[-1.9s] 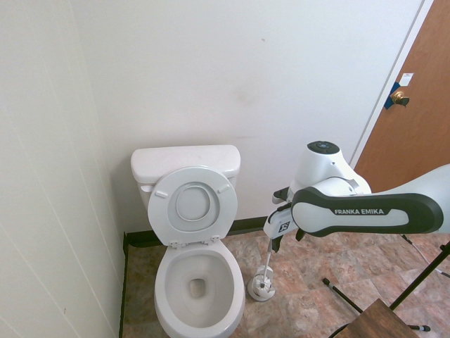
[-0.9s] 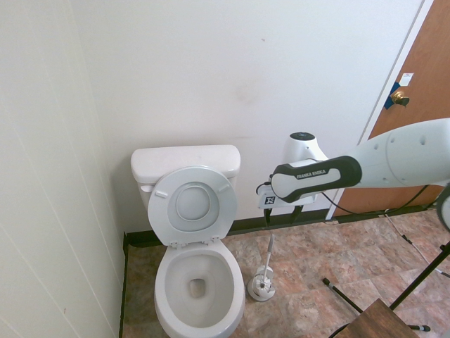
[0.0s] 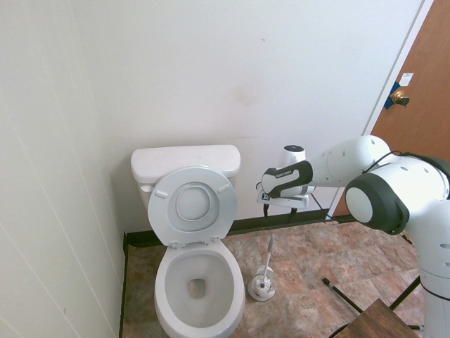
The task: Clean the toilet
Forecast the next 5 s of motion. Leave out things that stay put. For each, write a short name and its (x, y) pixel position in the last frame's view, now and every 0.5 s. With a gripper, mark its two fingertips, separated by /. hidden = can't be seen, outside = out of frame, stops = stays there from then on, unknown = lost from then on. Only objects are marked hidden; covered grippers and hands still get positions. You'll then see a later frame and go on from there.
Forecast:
white toilet brush: (266, 268) (266, 268) (266, 268) (266, 268) (266, 268) (266, 268) (266, 268) (266, 268) (269, 266) (282, 256) (285, 243)
robot gripper: (266, 220)/(288, 223) (266, 229)/(287, 234) (262, 238)/(282, 242) (259, 243)/(278, 247) (258, 244)/(277, 248) (260, 243)/(273, 246) (263, 245)/(273, 247) (265, 247)/(272, 247) (271, 245)/(275, 245) (283, 235)/(288, 235) (287, 221)/(292, 220)

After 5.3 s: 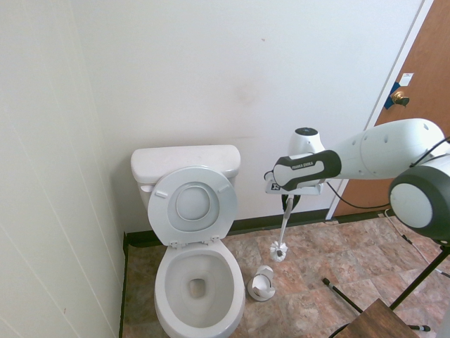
white toilet brush: (282, 234) (254, 238) (225, 242) (209, 250) (194, 259) (191, 265) (201, 269) (212, 272) (210, 261) (194, 253) (193, 256)
robot gripper: (285, 213)/(290, 211) (257, 217)/(262, 215) (229, 221)/(234, 219) (210, 232)/(216, 230) (193, 244)/(199, 242) (189, 252)/(195, 250) (200, 256)/(206, 254) (211, 260)/(217, 257) (210, 249)/(215, 246) (194, 241)/(199, 239) (192, 244)/(197, 242)

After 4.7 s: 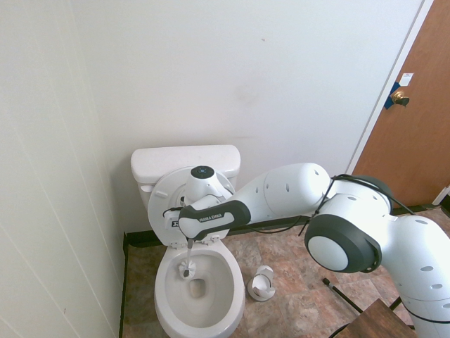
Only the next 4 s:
white toilet brush: (188, 254) (195, 257) (217, 240) (249, 230) (270, 229) (274, 241) (276, 256) (271, 261) (267, 266)
robot gripper: (188, 242)/(193, 240) (194, 246)/(199, 243) (219, 229)/(225, 226) (255, 214)/(261, 213) (274, 209)/(280, 211) (277, 218)/(283, 220) (279, 231)/(284, 234) (274, 238)/(278, 240) (269, 241)/(274, 243)

